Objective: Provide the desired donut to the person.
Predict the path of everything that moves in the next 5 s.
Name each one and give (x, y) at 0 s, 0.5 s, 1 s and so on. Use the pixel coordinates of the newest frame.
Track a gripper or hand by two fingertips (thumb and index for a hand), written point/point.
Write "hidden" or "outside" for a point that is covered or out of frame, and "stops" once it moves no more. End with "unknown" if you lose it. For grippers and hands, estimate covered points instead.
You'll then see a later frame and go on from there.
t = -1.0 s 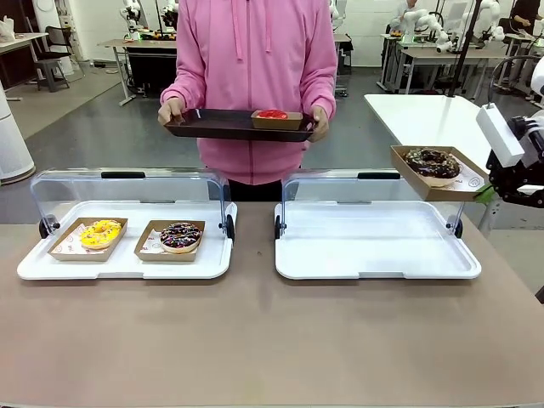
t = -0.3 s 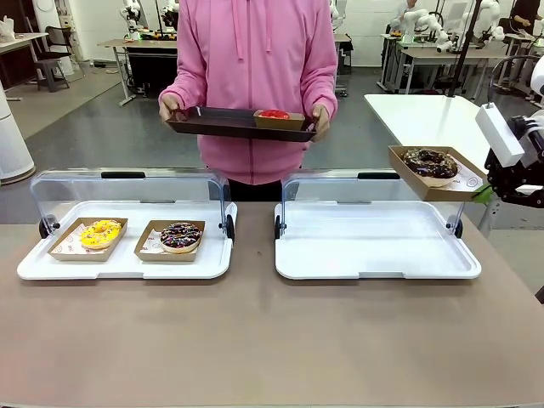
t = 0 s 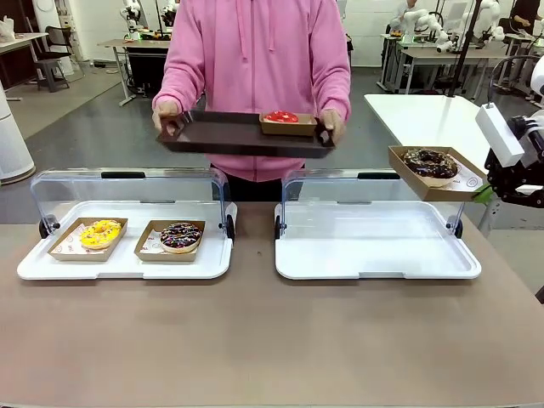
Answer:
chocolate donut in cardboard box: (439, 173) (439, 173) (439, 173) (439, 173) (314, 143) (218, 140) (205, 153) (214, 149) (220, 155) (224, 159) (222, 155)
red donut in cardboard box: (288, 123) (296, 140) stops
dark brown serving tray: (246, 134) (252, 159) stops
hand on the left: (172, 121)/(162, 133) (166, 144)/(164, 161) (163, 148)/(163, 165) (163, 148)/(163, 165) (163, 148)/(164, 165) (163, 148)/(164, 165) (163, 148)/(164, 165) (163, 148)/(164, 165) (163, 148)/(164, 165) (163, 148)/(164, 165) (163, 143)/(163, 161)
hand on the right: (327, 127)/(330, 143) (341, 150)/(345, 162) (328, 137)/(345, 161) (322, 143)/(344, 161) (324, 145)/(344, 162) (326, 147)/(343, 162) (326, 147)/(343, 162) (326, 147)/(343, 162) (326, 147)/(343, 162) (326, 147)/(343, 162) (322, 141)/(340, 158)
robot's right gripper: (477, 198)/(477, 199) (477, 198)/(477, 199) (477, 198)/(477, 199) (476, 198)/(476, 198) (348, 138)/(348, 138) (241, 146)/(241, 147) (222, 165)/(222, 165) (234, 153)/(233, 160) (236, 148)/(234, 165) (237, 135)/(234, 161) (242, 131)/(239, 154)

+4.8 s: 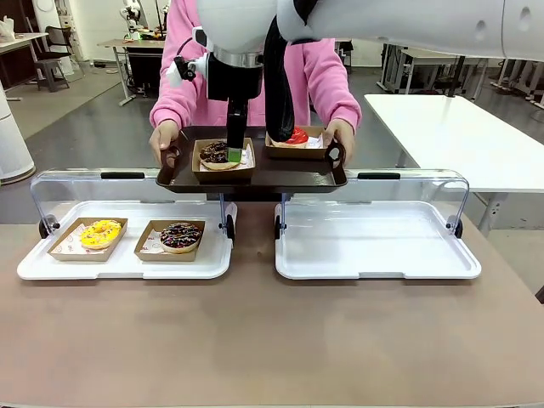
chocolate donut in cardboard box: (224, 159) (220, 148) (283, 137) (346, 126) (406, 125) hidden hidden hidden (466, 159) stops
red donut in cardboard box: (297, 142) (290, 134) (318, 122) (345, 109) (378, 107) hidden hidden hidden (428, 141) stops
dark brown serving tray: (252, 160) (249, 150) (299, 137) (349, 124) (400, 122) (443, 143) (460, 154) stops
hand on the left: (163, 148)/(164, 165) (162, 137)/(161, 155) (242, 134)/(245, 149) (322, 130)/(329, 144) (402, 136)/(404, 147) (454, 150)/(450, 159) (471, 153)/(466, 165) (420, 169)/(414, 180) (332, 195)/(325, 205) (303, 195)/(297, 206) (307, 196)/(300, 207)
hand on the right: (326, 146)/(343, 162) (318, 133)/(334, 150) (336, 115)/(354, 127) (354, 97)/(373, 103) (377, 91)/(396, 95) outside outside outside outside outside outside
robot's right gripper: (237, 136)/(234, 160) (246, 132)/(244, 155) (244, 132)/(241, 156) (244, 132)/(241, 156) (301, 100)/(295, 120) (420, 155)/(413, 174) (442, 164)/(437, 184) (449, 162)/(444, 181) (452, 153)/(444, 174) (451, 148)/(442, 171) (451, 148)/(442, 171)

